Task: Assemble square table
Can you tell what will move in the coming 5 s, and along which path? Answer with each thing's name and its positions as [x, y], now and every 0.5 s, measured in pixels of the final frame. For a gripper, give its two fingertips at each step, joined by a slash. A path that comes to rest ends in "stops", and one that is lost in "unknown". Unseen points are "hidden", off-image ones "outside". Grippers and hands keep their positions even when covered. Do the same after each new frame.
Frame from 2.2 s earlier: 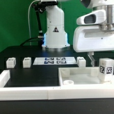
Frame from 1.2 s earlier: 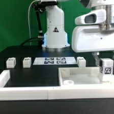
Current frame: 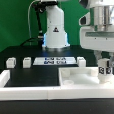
gripper: [102, 65]/[109, 67] [101, 64]/[111, 67] [98, 64]/outside [96, 65]/outside [96, 66]/outside [100, 66]/[113, 65] [102, 66]/[111, 65] [101, 65]/[111, 66] [102, 65]/[110, 66] [104, 65]/[110, 67] [99, 65]/outside

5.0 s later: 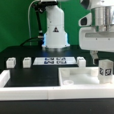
gripper: [99, 65]/outside [97, 65]/outside [96, 66]/outside [98, 66]/[112, 65] [100, 66]/[110, 66] [100, 66]/[110, 66] [101, 66]/[110, 67] [103, 65]/[109, 67] [99, 65]/outside [96, 66]/outside [94, 68]/outside

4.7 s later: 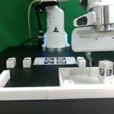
gripper: [95, 66]/outside [94, 69]/outside [98, 68]/outside [103, 68]/[111, 67] [102, 67]/[112, 67] [100, 67]/[110, 68] [101, 66]/[109, 68] [102, 66]/[108, 68] [99, 65]/[113, 69] [97, 66]/outside [95, 67]/outside

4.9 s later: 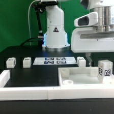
white table leg: [105, 72] [105, 72] [105, 72] [103, 72] [101, 72] stops
gripper: [95, 67]/outside [94, 67]/outside [100, 67]/[109, 67] [99, 67]/[109, 67] [96, 67]/[108, 68] [92, 65]/[113, 66] [87, 58]/[109, 58] [87, 59]/[108, 59] [79, 56]/[99, 55] [78, 56]/[96, 56] [78, 57]/[95, 57]

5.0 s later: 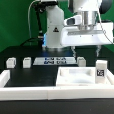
white table leg: [81, 62] [81, 62] [81, 62] [81, 62] [81, 62] [81, 62] [81, 62] [81, 62] [81, 62] [81, 61] [78, 57]
gripper: [78, 57]/[95, 57] [76, 57]/[92, 57] [75, 58]/[90, 58] [74, 59]/[89, 58] [73, 58]/[88, 58] [74, 57]/[89, 56] [72, 58]/[86, 58] [75, 60]/[89, 59] [76, 61]/[88, 61] [79, 61]/[85, 61] [75, 56]/[82, 56]

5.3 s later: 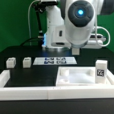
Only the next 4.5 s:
white table leg: [76, 50] [76, 50] [75, 46] [74, 48] [73, 45] [69, 50] [67, 53] [66, 56] [65, 59] [64, 62]
gripper: [72, 48]/[79, 48] [72, 50]/[79, 50] [71, 43]/[79, 43] [70, 47]/[78, 46] [68, 43]/[77, 42] [64, 47]/[72, 47] [62, 51]/[71, 51] [56, 52]/[65, 52] [60, 57]/[69, 57] [59, 58]/[69, 58]

